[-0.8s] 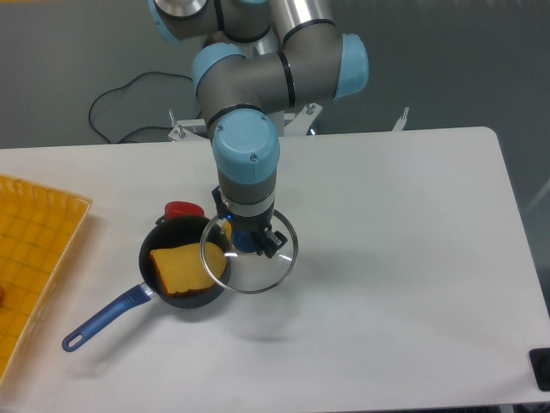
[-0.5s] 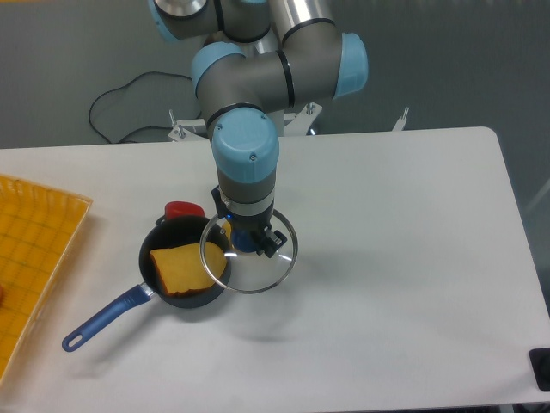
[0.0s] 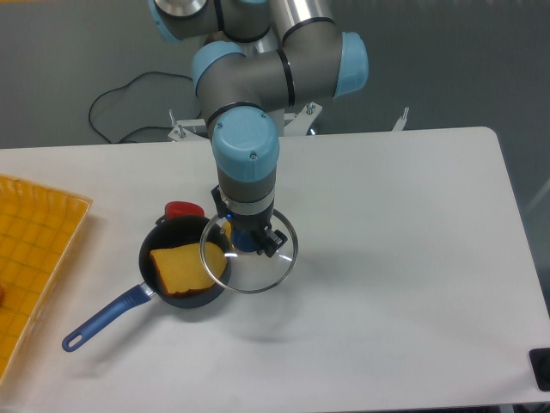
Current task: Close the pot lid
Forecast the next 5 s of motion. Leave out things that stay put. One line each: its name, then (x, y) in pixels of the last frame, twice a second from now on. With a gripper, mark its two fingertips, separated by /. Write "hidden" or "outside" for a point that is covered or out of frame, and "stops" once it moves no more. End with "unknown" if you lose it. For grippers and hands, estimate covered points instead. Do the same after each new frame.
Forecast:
glass lid with blue knob: (249, 250) (242, 251) (224, 251) (202, 248) (191, 248) (189, 250) (188, 252) (187, 254) stops
gripper: (258, 245)/(244, 232) (250, 246)/(236, 234) (233, 246)/(219, 234) (199, 243)/(185, 232) (195, 243)/(182, 232) (195, 246)/(182, 235) (196, 249)/(182, 238) (195, 250)/(180, 239) (194, 252)/(179, 241) stops

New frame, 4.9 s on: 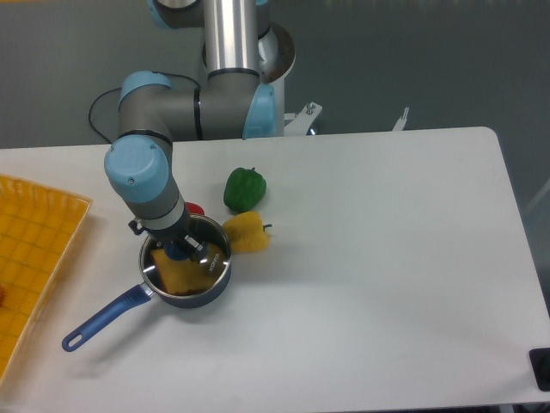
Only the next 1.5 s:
gripper: (191, 253)/(176, 242) (195, 256)/(171, 238) (201, 261)/(165, 235) (203, 265)/(166, 237)

